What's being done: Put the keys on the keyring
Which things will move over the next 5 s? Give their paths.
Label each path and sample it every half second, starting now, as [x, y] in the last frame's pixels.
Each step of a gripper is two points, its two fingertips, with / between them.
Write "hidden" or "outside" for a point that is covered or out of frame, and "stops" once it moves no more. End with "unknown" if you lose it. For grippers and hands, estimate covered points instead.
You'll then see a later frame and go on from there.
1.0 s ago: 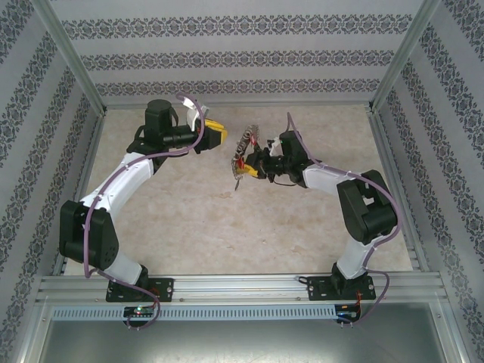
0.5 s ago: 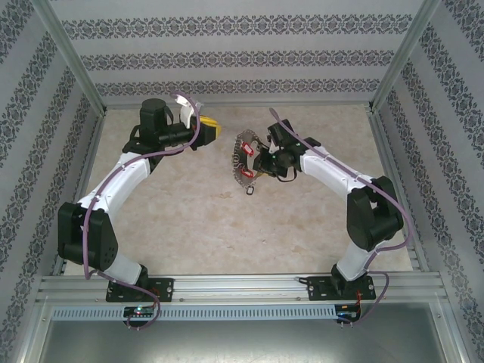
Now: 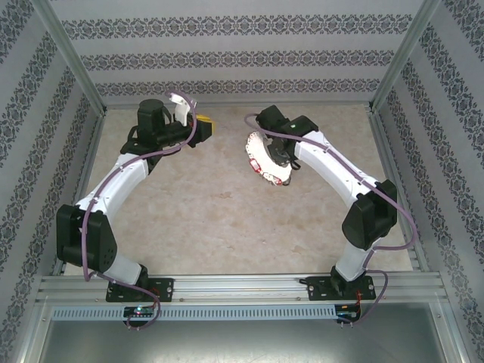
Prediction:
metal keyring plate with small rings: [268, 158] [278, 159] [281, 161] [273, 163] [266, 164] [266, 195] [260, 182] [257, 169] stops
key with red tag: [255, 166] [258, 176] [260, 183] hidden hidden hidden [246, 209] [238, 189] [239, 184] stops
key with red tag: [277, 181] hidden hidden hidden hidden hidden [267, 203] [259, 192] stops
key with pale green tag: [266, 175] [272, 181] [275, 185] hidden hidden hidden [257, 206] [248, 194] [248, 188] stops
robot's left gripper: [209, 121]/[215, 124] [206, 128]/[212, 131] [195, 128]/[202, 130] [193, 128]/[200, 130] [188, 125]/[197, 128] [157, 137]/[181, 136] [143, 147]/[169, 144] [142, 157]/[168, 154] [141, 159]/[167, 155] [136, 151]/[164, 149] [133, 165]/[162, 165]
robot's right gripper: [288, 155]/[293, 153] [300, 136]/[303, 131] [293, 132]/[295, 127] [279, 139]/[280, 134] [273, 142]/[275, 138] [272, 172]/[274, 167] [267, 167]/[268, 163] [266, 156]/[268, 151] [263, 154]/[273, 142] [282, 124]/[310, 107] [316, 158]/[347, 153]

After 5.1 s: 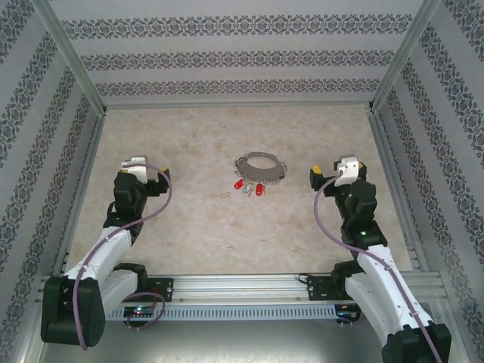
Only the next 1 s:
robot's left gripper: [135, 169]/[163, 169] [141, 176]/[167, 176] [143, 173]/[169, 172]
robot's right gripper: [317, 165]/[348, 161] [314, 182]/[341, 180] [313, 168]/[338, 169]

